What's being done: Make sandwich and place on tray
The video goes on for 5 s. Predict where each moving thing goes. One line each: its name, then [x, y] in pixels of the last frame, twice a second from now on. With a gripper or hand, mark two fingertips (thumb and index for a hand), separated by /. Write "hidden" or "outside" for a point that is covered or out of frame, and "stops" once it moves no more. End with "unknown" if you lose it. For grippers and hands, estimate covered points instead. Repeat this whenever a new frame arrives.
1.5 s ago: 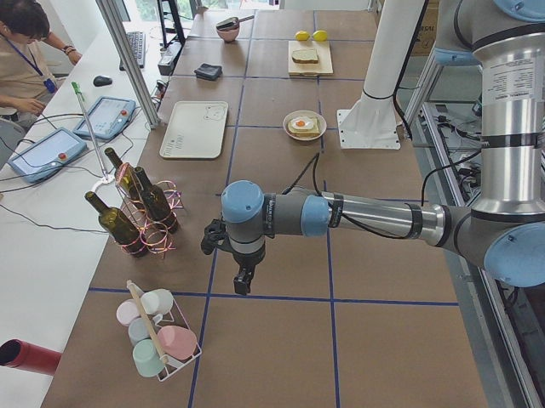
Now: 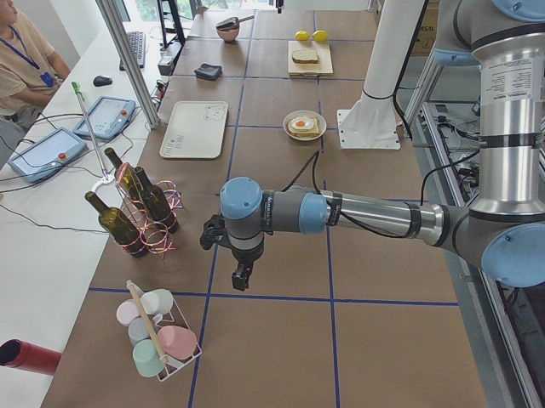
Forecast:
bread slice: [305, 56] [305, 56] [305, 56] [305, 56] [305, 56] [305, 57] [306, 57] [303, 59] [294, 63] [286, 67] [291, 84]
hand on the right: [59, 78]/[56, 82] [59, 79]/[57, 83] [60, 79]/[58, 83] [60, 79]/[58, 83] [60, 79]/[58, 83] [60, 79]/[58, 83] [60, 79]/[58, 83] [55, 71]/[52, 73] [40, 48]/[37, 44] [25, 26]/[22, 16] [37, 38]/[38, 31]
robot's right gripper: [279, 15]/[277, 11] [290, 28]/[289, 24] [295, 40]/[294, 36] [298, 47]/[297, 44] [301, 53]/[299, 50] [302, 54]/[301, 52] [302, 54]/[302, 54] [303, 52]/[303, 52] [299, 48]/[298, 48] [284, 58]/[284, 58] [283, 83]/[283, 83]

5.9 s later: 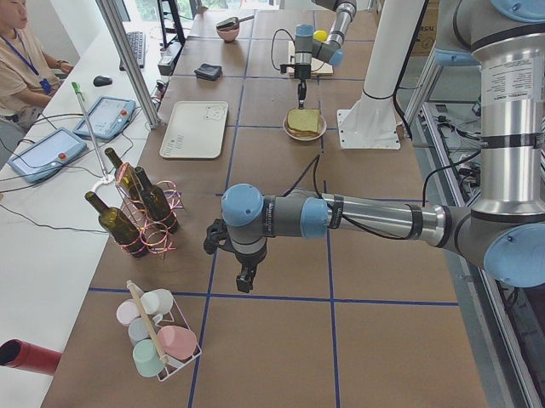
hand on the left: [54, 94]/[58, 96] [55, 89]/[59, 91] [56, 84]/[60, 86] [59, 80]/[63, 82] [64, 76]/[67, 79] [66, 74]/[70, 77] [67, 75]/[70, 78] [68, 76]/[71, 80] [68, 77]/[71, 81] [66, 78]/[69, 81] [63, 80]/[66, 84]
hand on the right: [68, 70]/[75, 70] [68, 69]/[75, 70] [67, 69]/[74, 70] [68, 68]/[74, 69] [70, 66]/[75, 69] [72, 62]/[77, 65] [75, 57]/[77, 61] [78, 51]/[77, 56] [80, 48]/[77, 53] [81, 48]/[78, 52] [88, 43]/[90, 44]
robot's left gripper: [249, 287]/[260, 258] [249, 287]/[260, 258] [248, 285]/[259, 256] [237, 270]/[251, 243] [212, 243]/[230, 219] [209, 218]/[229, 197] [234, 184]/[250, 164] [277, 151]/[283, 131] [301, 142]/[302, 125] [304, 143]/[304, 132] [305, 145]/[305, 136]
robot's right gripper: [301, 111]/[301, 111] [301, 111]/[300, 111] [293, 106]/[292, 105] [273, 88]/[274, 84] [267, 60]/[264, 53] [265, 28]/[260, 22] [274, 12]/[270, 5] stops

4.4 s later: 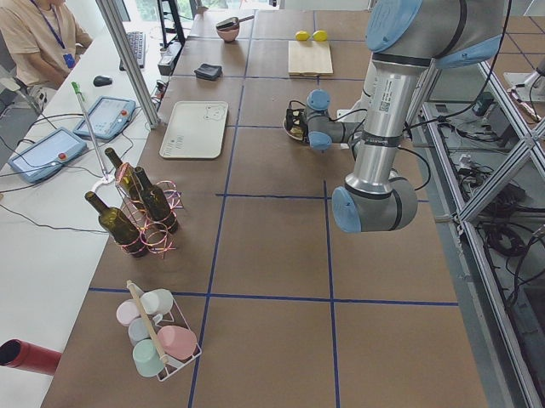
bread slice: [303, 120] [303, 120] [300, 119] [290, 118] [281, 116] [261, 114] [223, 111] [201, 112] [196, 118] stops
white plate with egg toast: [304, 126] [304, 126] [301, 125] [291, 123] [281, 121] [261, 119] [223, 117] [201, 117] [196, 123] stops
hand on the left: [66, 77]/[70, 81] [63, 80]/[67, 83] [67, 76]/[70, 79] [82, 58]/[87, 61] [98, 40]/[103, 42] [109, 28]/[115, 30] stops
hand on the right: [80, 48]/[77, 54] [87, 43]/[88, 45] [93, 38]/[98, 37] [98, 31]/[104, 30] [103, 24]/[109, 22] [106, 19]/[113, 17] [107, 19]/[113, 17] [107, 19]/[114, 17] [107, 17]/[114, 15] [109, 15]/[116, 14] [115, 13]/[122, 12]
robot's left gripper: [303, 142]/[304, 132] [304, 145]/[304, 136] [305, 142]/[305, 140] [305, 140]/[305, 139] [292, 134]/[292, 133] [259, 131]/[259, 130] [222, 130]/[222, 130] [200, 130]/[200, 130] [192, 136]/[192, 136] [192, 140]/[193, 135] [188, 140]/[193, 124]

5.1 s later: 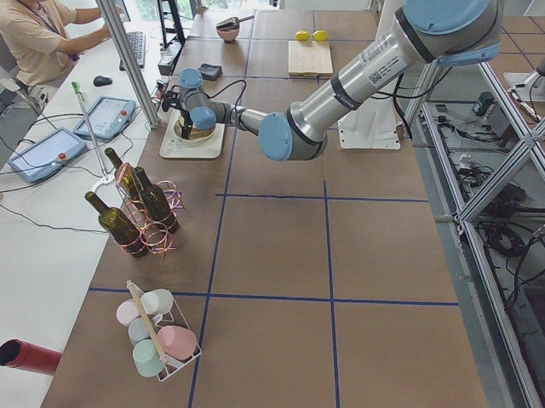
reacher tool with green handle: [92, 137] [92, 137] [92, 137] [92, 137] [92, 137] [92, 137] [92, 137] [91, 137] [85, 134] [79, 132] [72, 130]
hand on the left: [108, 26]/[114, 27] [95, 37]/[100, 40] [81, 48]/[86, 52] [73, 59]/[77, 64] [70, 71]/[74, 75] [69, 79]/[73, 84] [73, 80]/[77, 90] [76, 80]/[79, 96] [65, 81]/[67, 93] [61, 80]/[62, 90] [60, 79]/[62, 88]
hand on the right: [117, 13]/[123, 11] [127, 16]/[135, 14] [137, 20]/[146, 16] [134, 25]/[142, 21] [117, 31]/[124, 28] [100, 39]/[107, 38] [85, 54]/[90, 55] [71, 68]/[75, 70] [69, 71]/[66, 75] [67, 73]/[63, 76] [66, 74]/[61, 75]
robot's left gripper: [188, 139]/[194, 123] [187, 152]/[197, 135] [205, 184]/[221, 167] [221, 246]/[235, 222] [259, 290]/[263, 261] [274, 303]/[276, 272] [271, 299]/[273, 268] [268, 297]/[272, 266] [268, 292]/[272, 262] [261, 288]/[267, 257] [258, 284]/[264, 254]

